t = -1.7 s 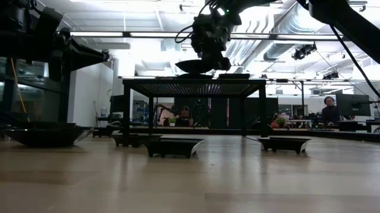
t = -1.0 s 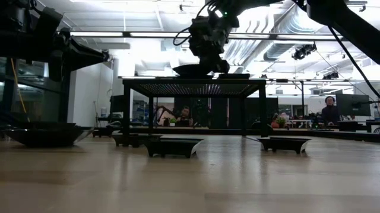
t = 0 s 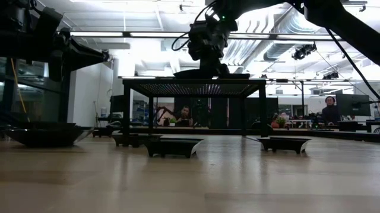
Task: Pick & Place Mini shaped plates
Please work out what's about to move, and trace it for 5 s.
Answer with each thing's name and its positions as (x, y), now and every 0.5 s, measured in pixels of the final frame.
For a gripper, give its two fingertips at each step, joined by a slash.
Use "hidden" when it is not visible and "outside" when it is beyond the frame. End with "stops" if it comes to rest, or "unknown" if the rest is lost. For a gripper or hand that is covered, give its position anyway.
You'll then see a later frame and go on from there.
robot's right gripper: (201, 77)/(201, 77) (200, 75)/(202, 78) (200, 74)/(203, 78) (204, 59)/(206, 64) (224, 23)/(224, 29) outside/(261, 9) (359, 68)/(343, 72) outside outside outside outside

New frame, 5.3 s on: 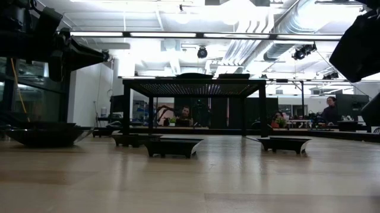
small black square plate: hidden hidden hidden hidden hidden hidden (167, 12) (167, 23) (163, 24) (159, 21) (157, 21)
robot's right gripper: outside outside outside outside (369, 52)/(369, 52) (242, 14)/(242, 14) (184, 9)/(184, 9) (173, 22)/(173, 22) (172, 25)/(172, 25) (169, 24)/(169, 24) (167, 20)/(167, 20)

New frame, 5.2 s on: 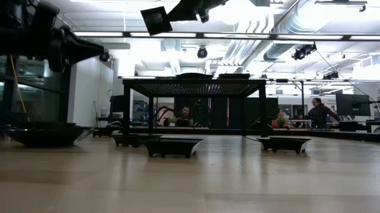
small black square plate: (156, 21) (144, 23) (137, 26) (132, 25) (131, 25) (131, 25) (130, 24) (130, 24) (129, 26) (132, 31) (143, 37)
robot's left gripper: (104, 49)/(104, 52) (116, 44)/(117, 49) (120, 36)/(125, 35) (121, 34)/(126, 31) (121, 35)/(126, 31) (123, 34)/(125, 33) (124, 33)/(124, 33) (124, 32)/(124, 32) (124, 33)/(124, 33) (125, 45)/(125, 45) (131, 43)/(131, 43)
robot's right gripper: (165, 18)/(165, 18) (156, 21)/(156, 21) (150, 19)/(150, 19) (143, 22)/(143, 22) (142, 22)/(142, 22) (142, 22)/(142, 22) (140, 21)/(140, 21) (140, 21)/(140, 21) (138, 21)/(143, 21) (168, 19)/(177, 17) outside

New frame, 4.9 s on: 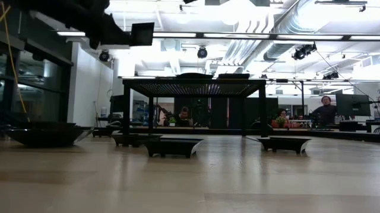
small black square plate: (142, 34) (148, 47) (153, 59) (155, 70) (152, 76) (152, 77) (153, 77) (154, 78) stops
robot's left gripper: (133, 41)/(133, 41) (133, 61)/(133, 61) (144, 71)/(144, 71) (144, 75)/(144, 75) (144, 76)/(144, 76) (142, 78)/(142, 78) (142, 77)/(142, 77) (143, 82)/(145, 79) (147, 77)/(149, 73) stops
robot's right gripper: (185, 2)/outside outside outside outside outside outside outside outside outside outside outside

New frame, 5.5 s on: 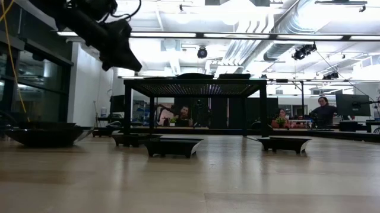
black footed rectangular plate: (284, 144) (284, 144) (284, 144) (284, 144) (284, 144) (284, 144) (284, 143) (282, 139) (243, 75) (200, 29) (182, 10)
robot's left gripper: (139, 67)/(141, 64) (135, 58)/(135, 57) (133, 45)/(132, 45) (134, 43)/(133, 43) (134, 43)/(133, 43) (134, 43)/(133, 43) (134, 43)/(133, 43) (134, 43)/(133, 44) (132, 39)/(130, 39) (130, 37)/(128, 33) (123, 18)/(116, 22)
robot's right gripper: outside outside/(218, 2) (247, 47)/(251, 51) (294, 114)/(292, 113) (319, 141)/(300, 131) (312, 149)/(294, 139) (309, 147)/(305, 145) (301, 136)/(300, 136) (262, 74)/(262, 74) (212, 21)/(212, 21) (194, 7)/(194, 7)

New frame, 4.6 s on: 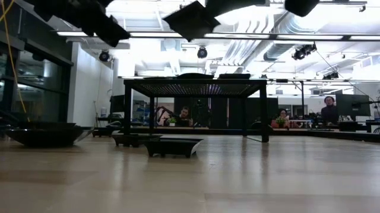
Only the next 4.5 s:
black footed rectangular plate: (191, 21) (179, 7) (166, 0) (161, 1) (157, 1) (155, 2) (154, 2) (156, 7) (160, 13) (158, 12)
robot's left gripper: (129, 35)/(125, 32) (119, 19)/(112, 24) (133, 6)/(128, 14) (133, 1)/(128, 9) (135, 7)/(130, 16) (135, 7)/(132, 11) (131, 7)/(131, 7) (137, 14)/(137, 14) (146, 17)/(139, 25) (146, 19)/(138, 28)
robot's right gripper: (205, 18)/(205, 18) (194, 2)/(194, 2) outside outside outside outside outside outside (174, 3)/(174, 3) outside

